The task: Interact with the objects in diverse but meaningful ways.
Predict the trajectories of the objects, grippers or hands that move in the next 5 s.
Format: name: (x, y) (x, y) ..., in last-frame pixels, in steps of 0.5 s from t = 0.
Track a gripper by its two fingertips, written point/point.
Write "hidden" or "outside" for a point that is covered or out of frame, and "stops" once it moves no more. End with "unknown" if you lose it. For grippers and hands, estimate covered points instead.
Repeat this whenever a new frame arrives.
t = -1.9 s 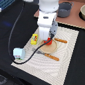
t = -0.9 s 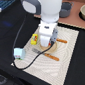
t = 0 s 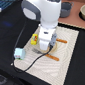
gripper: (45, 44)/(47, 38) (48, 43)/(50, 38) (46, 48)/(48, 42) (35, 58)/(39, 51) (29, 63)/(34, 56) (30, 63)/(35, 56) (29, 66)/(34, 59) (28, 69)/(36, 59) (27, 69)/(36, 56) (29, 62)/(38, 49) (32, 56)/(41, 44)

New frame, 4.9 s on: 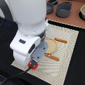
gripper: (31, 58)/(40, 46) (35, 48)/(43, 36) (39, 42)/(46, 31) (44, 31)/(49, 22) (45, 24)/(51, 16) (44, 21)/(52, 15) (43, 19)/(51, 15) (42, 22)/(50, 17) (41, 26)/(49, 21) (40, 30)/(48, 25) (40, 29)/(46, 26)

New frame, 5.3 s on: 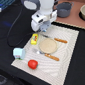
white and blue toy fish: (43, 28) (46, 27) (48, 26) (51, 27) (51, 35) (49, 40) (48, 45) stops
light blue milk carton: (19, 54) (19, 54) (19, 54) (19, 54) (19, 54) (19, 53) (20, 52) (21, 51) stops
gripper: (42, 29)/(45, 27) (44, 24)/(47, 23) (48, 21)/(52, 20) (49, 27)/(53, 25) (49, 37)/(53, 36) (47, 44)/(51, 43) (44, 44)/(55, 41) (48, 36)/(61, 33) (50, 25)/(63, 22) (41, 27)/(53, 25) (31, 34)/(43, 33)

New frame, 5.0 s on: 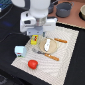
yellow butter box: (34, 39) (34, 39) (32, 40) (34, 37) (42, 29) (50, 24) (54, 29) (56, 31) stops
gripper: (31, 34)/(43, 33) (25, 37)/(37, 37) (26, 38)/(34, 37) (29, 37)/(34, 36) (39, 24)/(44, 23) (47, 21)/(52, 19) (51, 28)/(55, 26) (53, 27)/(60, 23) (55, 14)/(65, 10) (51, 4)/(62, 1) (45, 10)/(56, 7)

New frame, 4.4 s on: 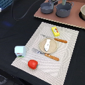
gripper: (53, 5)/(63, 1) (46, 9)/(57, 5) (38, 17)/(51, 13) (28, 25)/(42, 21) (21, 30)/(36, 26) (20, 31)/(35, 27) (16, 34)/(32, 31) (12, 39)/(28, 38) (14, 39)/(29, 42) (14, 42)/(27, 46) (11, 46)/(25, 49)

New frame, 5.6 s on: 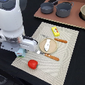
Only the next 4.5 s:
light blue milk carton: (20, 51) (20, 51) (21, 50) (25, 45) (32, 34) (40, 26) (46, 19) (46, 18) (45, 21) (45, 24)
gripper: (11, 46)/(24, 50) (12, 46)/(24, 49) (14, 47)/(22, 49) (18, 41)/(27, 43) (27, 30)/(36, 30) (35, 22)/(43, 22) (41, 16)/(48, 15) (42, 15)/(48, 13) (40, 18)/(46, 17) (41, 22)/(47, 20)

